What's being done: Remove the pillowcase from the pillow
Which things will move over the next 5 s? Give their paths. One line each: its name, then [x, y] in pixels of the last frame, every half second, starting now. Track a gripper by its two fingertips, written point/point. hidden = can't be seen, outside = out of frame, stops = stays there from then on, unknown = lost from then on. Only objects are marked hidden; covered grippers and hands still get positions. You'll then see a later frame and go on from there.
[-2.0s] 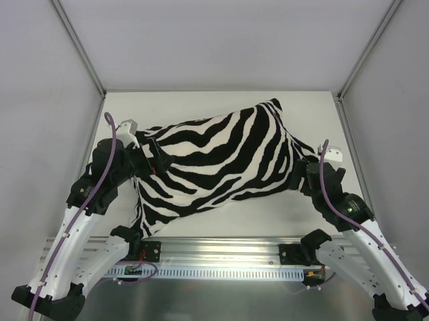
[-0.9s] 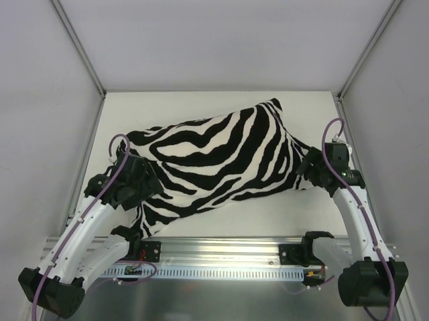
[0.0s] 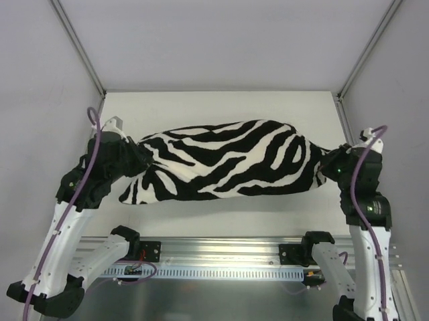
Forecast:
zebra-print and grey pillowcase: [227, 162] [225, 208] [222, 154] [222, 154] [180, 156] [180, 156] [179, 156] [178, 156] [180, 160] [183, 166] [180, 167]
robot's left gripper: [152, 159]/[152, 159] [125, 153]/[126, 153] [133, 132]/[156, 121] [142, 145]/[164, 137] [171, 151]/[193, 150] [207, 152]/[230, 158] [213, 151]/[214, 151] [202, 151]/[202, 151] [189, 150]/[190, 150] [179, 152]/[180, 152] [188, 158]/[188, 158]
robot's right gripper: [324, 157]/[324, 157] [353, 167]/[353, 167] [306, 138]/[329, 149] [291, 161]/[295, 163] [249, 166]/[267, 169] [259, 170]/[277, 176] [244, 174]/[262, 178] [217, 164]/[229, 165] [237, 170]/[237, 170] [261, 180]/[273, 184] [238, 157]/[261, 158]

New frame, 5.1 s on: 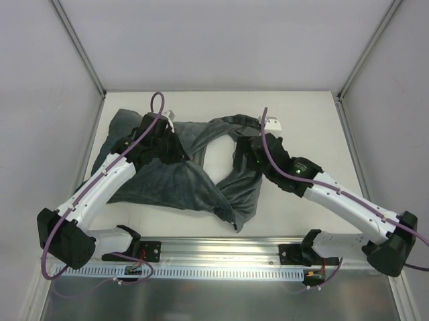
zebra-print and grey pillowcase: [180, 167] [181, 167] [181, 167] [178, 168] [180, 169] [180, 169] [181, 169] [180, 170] [178, 173] [179, 174] [174, 175]
white pillow: [181, 165] [182, 165] [182, 165] [179, 166] [180, 167] [180, 167] [181, 167] [181, 168] [180, 170] [180, 171] [176, 172]
robot's left gripper: [188, 158]/[189, 158] [187, 158]/[188, 158] [180, 152]/[180, 152] [165, 145]/[185, 143] [209, 142]/[227, 147] [222, 158]/[245, 166] [233, 167]/[234, 167] [226, 170]/[227, 170] [228, 173]/[228, 174] [225, 176]/[226, 176] [215, 176]/[215, 176]
robot's right gripper: [235, 154]/[259, 155] [263, 146]/[263, 146] [259, 163]/[259, 163] [254, 167]/[254, 167] [254, 168]/[254, 168] [257, 169]/[257, 169] [260, 174]/[260, 174] [256, 174]/[256, 174] [244, 161]/[265, 162] [267, 158]/[267, 158] [256, 164]/[256, 164]

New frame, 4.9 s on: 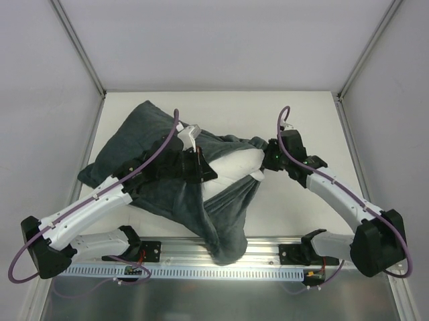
zebra-print and grey pillowcase: [176, 174] [166, 180] [158, 185] [161, 185] [161, 185] [162, 185] [168, 185] [169, 189] [170, 191] [171, 192] [174, 186]
white pillow: [178, 171] [168, 177] [161, 181] [163, 181] [164, 181] [164, 181] [172, 181] [174, 185] [176, 187] [179, 187] [179, 182]
robot's left gripper: [216, 175]/[217, 175] [211, 177]/[212, 177] [201, 169]/[202, 169] [209, 169]/[210, 169] [210, 169]/[211, 169] [210, 171]/[211, 171] [211, 156]/[224, 160] [217, 147]/[235, 150] [221, 147]/[221, 147] [209, 142]/[209, 142] [205, 141]/[225, 141]
robot's right gripper: [260, 161]/[260, 161] [242, 169]/[242, 169] [232, 173]/[234, 174] [237, 173]/[252, 173] [243, 164]/[260, 163] [234, 163]/[234, 163] [243, 168]/[243, 168] [241, 173]/[241, 173] [246, 177]/[246, 177] [255, 185]/[255, 185] [250, 160]/[250, 160]

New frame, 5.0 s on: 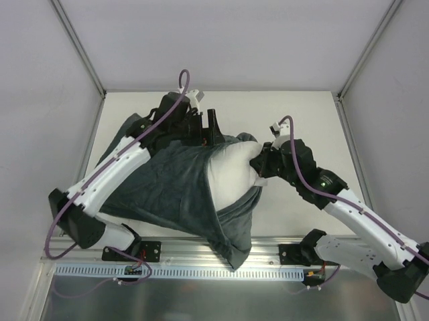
zebra-print and grey pillowcase: [174, 187] [174, 183] [172, 182] [168, 175] [167, 176] [164, 176] [159, 174] [156, 171] [150, 169] stops
white pillow: [179, 182] [178, 179] [176, 177] [171, 171] [170, 171] [168, 172] [167, 170] [166, 167] [162, 164] stops
robot's left gripper: [205, 141]/[225, 141] [215, 151]/[237, 159] [229, 157]/[241, 162] [222, 145]/[223, 145] [220, 145]/[221, 145] [217, 145]/[218, 145] [209, 136]/[210, 136] [196, 127]/[197, 127] [199, 121]/[199, 121] [208, 129]/[209, 128] [213, 134]/[214, 134]
robot's right gripper: [251, 161]/[251, 161] [247, 155]/[247, 155] [250, 158]/[250, 158] [252, 161]/[271, 158] [228, 175]/[247, 174] [233, 187]/[235, 187] [239, 202]/[239, 202] [247, 210]/[248, 210] [239, 199]/[261, 196] [221, 174]/[240, 165] [212, 175]/[213, 174]

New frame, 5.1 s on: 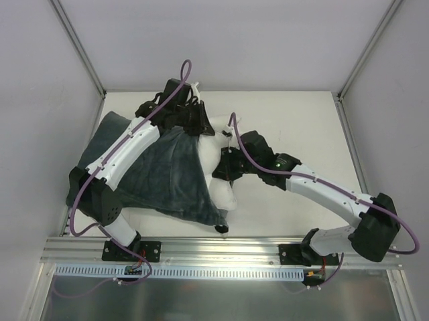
zebra-print and grey pillowcase: [147, 172] [178, 170] [215, 170] [220, 169] [214, 165] [205, 160] [212, 169] [217, 172] [217, 171] [213, 161] [208, 169]
white pillow: [162, 167] [194, 166] [231, 166] [236, 164] [248, 163] [248, 160] [252, 168] [253, 172] [253, 173] [253, 165] [252, 174]
robot's left gripper: [214, 134]/[215, 133] [200, 128]/[220, 127] [153, 168]/[176, 163] [162, 167]/[162, 167] [134, 142]/[135, 142] [121, 139]/[121, 139] [137, 157]/[154, 143] [152, 182]/[172, 175] [180, 201]/[183, 200] [156, 170]/[156, 170] [137, 173]/[137, 173]
robot's right gripper: [214, 173]/[215, 173] [285, 167]/[285, 167] [295, 160]/[296, 160] [300, 158]/[301, 158] [318, 159]/[318, 160] [320, 157]/[320, 158] [323, 162]/[328, 172] [316, 161]/[336, 176] [288, 180]/[307, 191] [313, 162]/[314, 162] [316, 176]/[316, 176]

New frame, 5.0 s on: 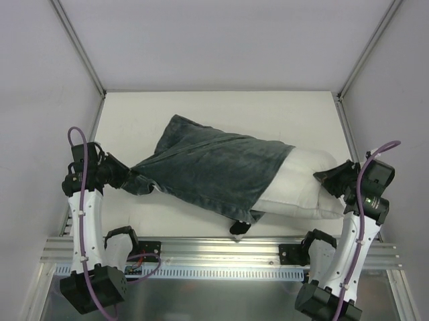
zebra-print and grey pillowcase: [208, 169] [207, 177] [208, 178] [207, 184] [207, 186] [210, 183] [204, 182] [202, 181] [201, 181] [202, 182] [198, 175]
white pillow: [252, 174] [253, 176] [254, 175] [254, 177] [254, 178] [257, 179] [257, 181] [257, 183] [256, 181] [256, 182] [256, 175]
robot's left gripper: [136, 173]/[136, 173] [137, 160]/[155, 146] [175, 150]/[190, 142] [178, 155]/[179, 155] [175, 154]/[175, 154] [161, 146]/[162, 146] [125, 146]/[125, 145] [137, 138]/[137, 137] [144, 147]/[164, 135] [175, 186]/[198, 185] [190, 181]/[190, 181]
robot's right gripper: [317, 175]/[317, 175] [314, 153]/[331, 169] [298, 157]/[318, 169] [321, 150]/[345, 165] [296, 143]/[314, 151] [315, 147]/[315, 147] [332, 163]/[332, 163] [329, 172]/[329, 172] [317, 143]/[339, 156] [282, 163]/[306, 167] [288, 164]/[288, 164]

